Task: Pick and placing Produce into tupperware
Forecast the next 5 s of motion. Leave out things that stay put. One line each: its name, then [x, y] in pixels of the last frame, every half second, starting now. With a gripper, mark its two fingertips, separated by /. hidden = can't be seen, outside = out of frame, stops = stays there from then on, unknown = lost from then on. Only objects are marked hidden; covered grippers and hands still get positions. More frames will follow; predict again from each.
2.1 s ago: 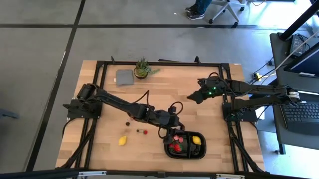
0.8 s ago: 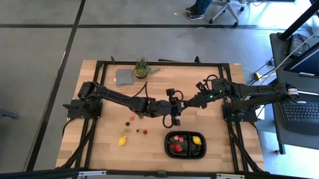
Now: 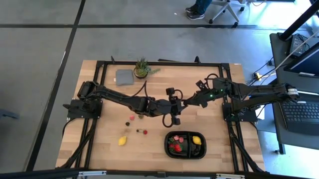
dark blackberry: [185, 103] [185, 102] [185, 102] [185, 102] [187, 108] [191, 122] hidden hidden hidden hidden [193, 148]
robot's left gripper: [187, 100]/[187, 103] [186, 99]/[187, 102] [186, 98]/[187, 101] [186, 99]/[187, 103] [185, 104]/[186, 113] [163, 114]/[164, 123] [159, 121]/[160, 130] [154, 123]/[155, 132] [140, 122]/[141, 131] [139, 126]/[139, 135] [137, 126]/[137, 133]
robot's right gripper: [184, 103]/[184, 103] [184, 103]/[184, 102] [184, 104]/[184, 103] [184, 103]/[184, 102] [185, 106]/[185, 105] [193, 130]/[193, 128] [195, 144]/[196, 141] [194, 147]/[195, 143] [194, 147]/[196, 144] [192, 144]/[194, 141] [191, 138]/[192, 135]

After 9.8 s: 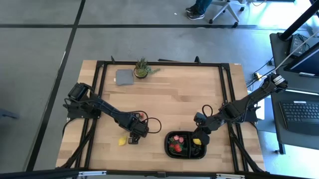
robot's left gripper: [140, 128]/[140, 132] [140, 128]/[140, 132] [141, 128]/[140, 132] [141, 128]/[141, 131] [141, 129]/[141, 130] [140, 131]/[140, 131] [145, 131]/[144, 132] [166, 131]/[166, 131] [183, 127]/[183, 128] [198, 141]/[198, 142] [200, 144]/[200, 145]
robot's right gripper: [192, 138]/[193, 135] [192, 138]/[193, 135] [192, 138]/[193, 135] [192, 138]/[193, 135] [192, 138]/[193, 135] [192, 138]/[193, 135] [191, 137]/[192, 134] [189, 134]/[190, 132] [199, 145]/[201, 143] [213, 147]/[215, 145] [213, 147]/[215, 145]

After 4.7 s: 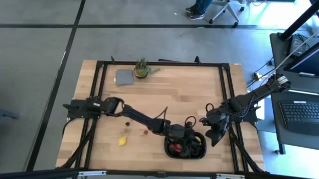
robot's left gripper: [201, 143]/[201, 144] [201, 143]/[201, 145] [201, 143]/[201, 144] [202, 142]/[201, 145] [174, 127]/[174, 132] [146, 124]/[147, 129] [145, 126]/[147, 129] [150, 129]/[152, 133] [148, 130]/[152, 135] [146, 131]/[150, 135] [146, 132]/[148, 135]
robot's right gripper: [213, 147]/[215, 145] [213, 147]/[215, 145] [213, 147]/[215, 145] [213, 147]/[215, 145] [210, 145]/[212, 143] [207, 143]/[208, 140] [203, 141]/[204, 138] stops

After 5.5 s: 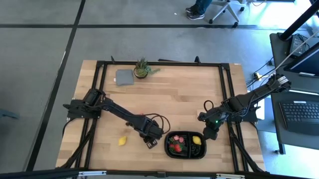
robot's left gripper: [147, 135]/[148, 138] [167, 144]/[168, 146] [175, 135]/[176, 139] [175, 139]/[176, 142] [174, 140]/[176, 145] [174, 132]/[176, 140] [131, 122]/[136, 131] [116, 134]/[123, 140] [119, 138]/[127, 144] stops

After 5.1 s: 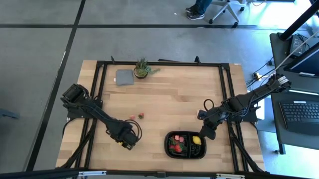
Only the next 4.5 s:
yellow lemon: [123, 141] [139, 134] [156, 128] [169, 121] [172, 118] [173, 117] [175, 112] [177, 107] stops
robot's left gripper: [119, 140]/[124, 144] [122, 140]/[126, 144] [154, 135]/[157, 140] [172, 119]/[173, 126] [174, 116]/[174, 123] [175, 115]/[175, 122] [177, 107]/[177, 114] [179, 104]/[180, 112] stops
robot's right gripper: [199, 137]/[200, 134] [199, 137]/[200, 134] [190, 135]/[190, 133] [186, 129]/[185, 127] [182, 121]/[182, 119] [181, 118]/[181, 115] [179, 114]/[180, 111] [176, 110]/[177, 107] [174, 109]/[174, 106] [174, 108]/[174, 105]

